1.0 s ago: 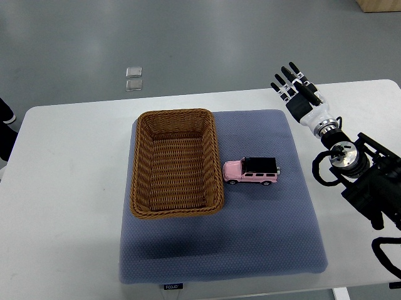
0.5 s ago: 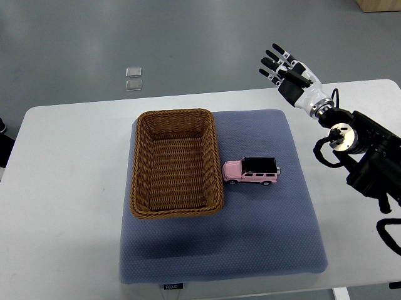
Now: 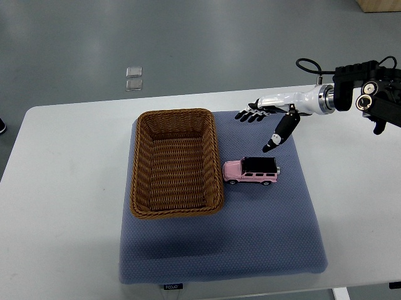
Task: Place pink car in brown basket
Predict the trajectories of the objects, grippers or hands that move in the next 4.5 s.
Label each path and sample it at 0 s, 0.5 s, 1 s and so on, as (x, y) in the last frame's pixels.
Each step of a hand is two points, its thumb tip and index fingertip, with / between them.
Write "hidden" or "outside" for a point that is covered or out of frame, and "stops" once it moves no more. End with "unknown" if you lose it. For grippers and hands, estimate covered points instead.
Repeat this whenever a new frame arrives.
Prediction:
pink toy car with black roof: (251, 171) (251, 171) (251, 172) (253, 171) (260, 157) (237, 127) (186, 144) (176, 161) stops
black and white robot hand: (264, 150)/(237, 117) (266, 167)/(241, 134) (266, 181)/(244, 150) (260, 176)/(243, 156) (268, 161)/(251, 141) (245, 133)/(227, 111) (193, 148)/(174, 126) (182, 164)/(156, 136) (204, 99)/(194, 62) (265, 66)/(270, 47)

